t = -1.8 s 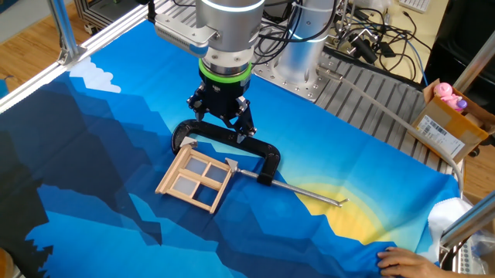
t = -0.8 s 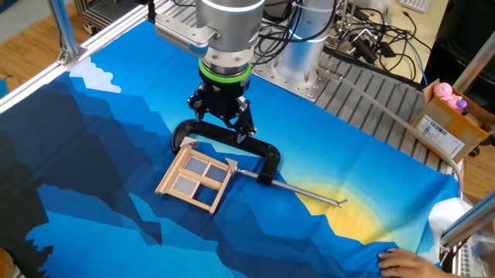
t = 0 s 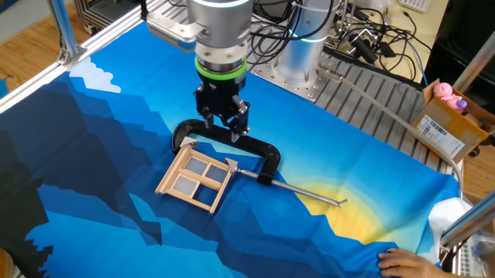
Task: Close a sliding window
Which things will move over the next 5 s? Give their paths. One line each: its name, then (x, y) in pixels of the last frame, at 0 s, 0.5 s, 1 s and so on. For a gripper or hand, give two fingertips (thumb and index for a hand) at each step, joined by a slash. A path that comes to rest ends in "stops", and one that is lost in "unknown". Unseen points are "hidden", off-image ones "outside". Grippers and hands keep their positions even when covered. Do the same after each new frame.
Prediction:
gripper: (234, 140)/(212, 127) (224, 142)/(215, 137) (209, 155)/(209, 155) (197, 166)/(197, 166) (193, 174)/(193, 174) (191, 181)/(191, 181) (190, 183)/(190, 183) (190, 184)/(190, 184) (190, 182)/(190, 182) (190, 186)/(190, 186) (189, 190)/(189, 190)

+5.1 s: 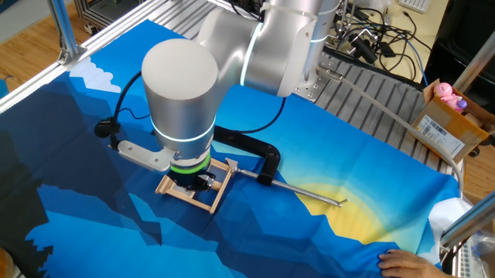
wood-framed sliding window pane: (185, 185) (185, 185) (185, 185) (185, 185) (185, 185) (185, 185) (186, 186) (189, 187) (193, 189) (196, 191) (201, 193)
hand on the left: (388, 250)/(378, 256) (388, 250)/(378, 256) (388, 250)/(378, 256) (388, 250)/(378, 256) (388, 250)/(378, 256) (388, 250)/(378, 256) (388, 250)/(378, 256) (388, 251)/(378, 257) (411, 258)/(402, 266) (429, 263)/(421, 273) (398, 245)/(390, 253)
gripper: (189, 190)/(189, 190) (191, 190)/(191, 190) (191, 190)/(191, 190) (191, 190)/(191, 190) (191, 190)/(191, 190) (192, 190)/(192, 190) (194, 190)/(194, 190) (197, 191)/(197, 191) (201, 191)/(201, 191) (207, 192)/(207, 192) (214, 194)/(214, 194)

